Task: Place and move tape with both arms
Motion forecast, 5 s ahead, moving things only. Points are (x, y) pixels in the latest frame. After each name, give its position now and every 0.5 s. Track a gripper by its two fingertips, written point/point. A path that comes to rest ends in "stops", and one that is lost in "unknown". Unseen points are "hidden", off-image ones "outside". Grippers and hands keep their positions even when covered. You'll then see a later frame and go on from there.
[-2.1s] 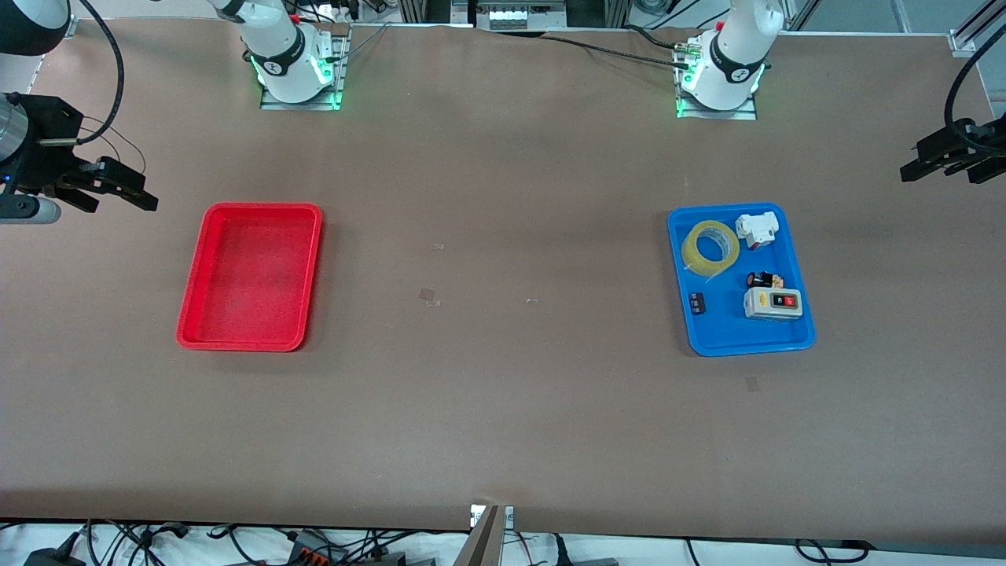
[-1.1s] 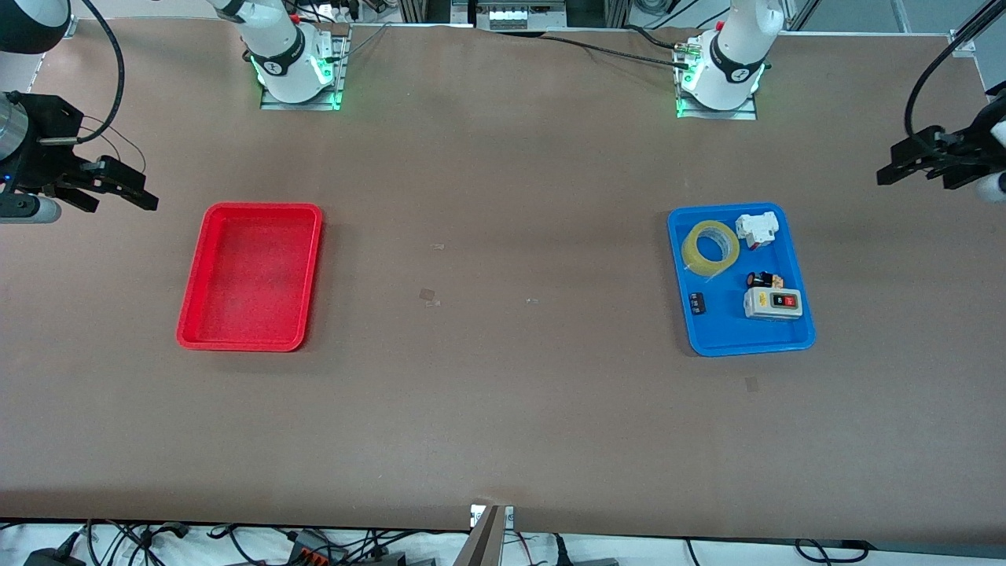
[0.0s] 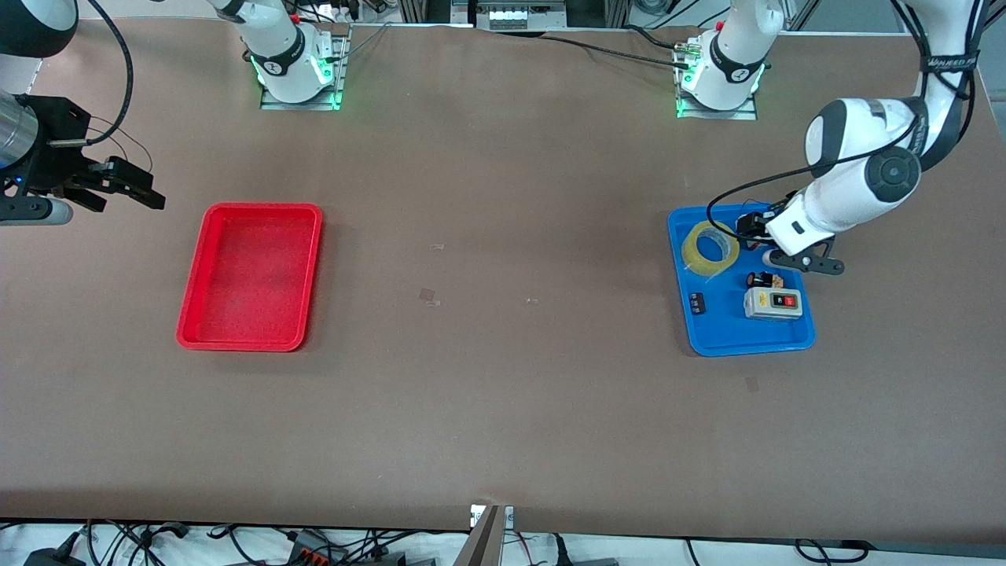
yellow tape roll: (711, 247) (711, 247) (711, 246) (703, 246) (654, 264) (552, 275) (491, 269) stops
robot's left gripper: (743, 236)/(786, 244) (713, 247)/(752, 253) (716, 243)/(737, 246) (736, 245)/(746, 246) (675, 260)/(685, 258) (560, 269)/(569, 265) (500, 259)/(508, 256) (485, 264)/(513, 253) (537, 283)/(580, 264) (666, 274)/(715, 257) (762, 245)/(811, 235)
robot's right gripper: (91, 201)/(150, 200) (93, 202)/(151, 201) (93, 202)/(152, 201) (93, 202)/(152, 201) (91, 202)/(150, 202) (93, 205)/(152, 204) (121, 231)/(176, 230) (124, 230)/(179, 228) (193, 245)/(245, 236) (326, 273)/(372, 264) (423, 272)/(465, 265)

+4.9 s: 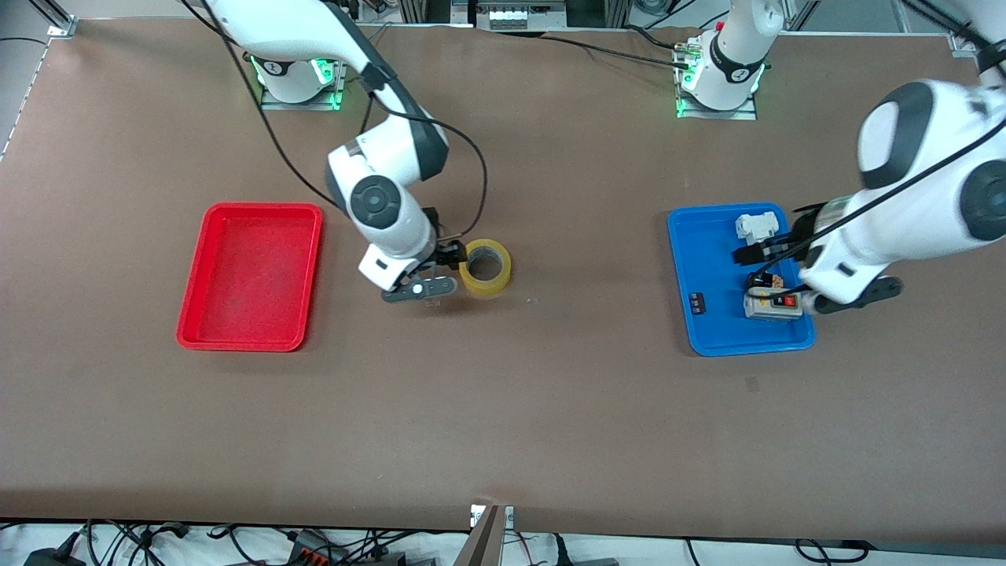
yellow tape roll: (484, 266) (484, 266) (484, 266) (460, 281) (355, 296) (263, 274) (258, 269) stops
robot's left gripper: (737, 257)/(786, 245) (808, 207)/(859, 204) (869, 173)/(930, 174) (885, 205)/(952, 206) (887, 184)/(953, 185) (891, 159)/(955, 161) (928, 173)/(994, 171) (919, 176)/(985, 175) (909, 178)/(975, 178) (899, 182)/(965, 183) (902, 186)/(968, 186)
robot's right gripper: (408, 272)/(450, 265) (438, 270)/(479, 264) (445, 275)/(478, 270) (451, 285)/(461, 284) (300, 302)/(312, 302) (226, 271)/(237, 272) (219, 264)/(238, 266) (132, 253)/(184, 257) (63, 233)/(124, 238) (67, 257)/(127, 262) (65, 218)/(127, 220)

